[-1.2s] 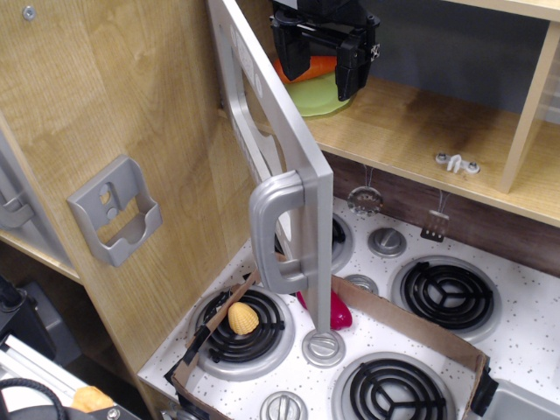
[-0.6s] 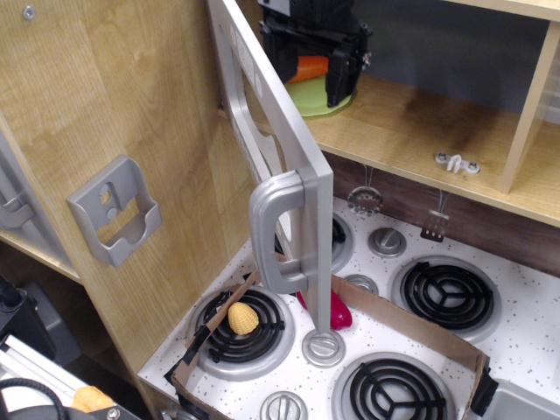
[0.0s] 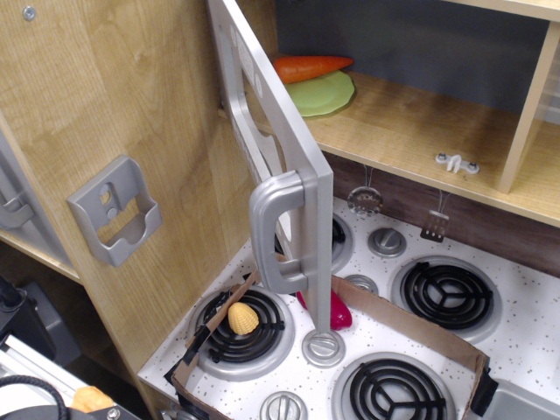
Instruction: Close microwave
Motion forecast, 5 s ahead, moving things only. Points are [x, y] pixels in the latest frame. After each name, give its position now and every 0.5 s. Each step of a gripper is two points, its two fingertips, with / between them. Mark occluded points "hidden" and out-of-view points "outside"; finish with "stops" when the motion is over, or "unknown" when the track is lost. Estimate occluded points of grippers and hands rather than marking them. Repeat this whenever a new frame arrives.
gray microwave door: [270, 143] [270, 143] [270, 143] [283, 139] [334, 115] [362, 95] [369, 84] stops
black robot gripper: outside outside [165, 73]/[226, 105] [194, 100]/[252, 130] [252, 71]/[305, 101] [292, 50]/[341, 82] [309, 40]/[355, 73] stops

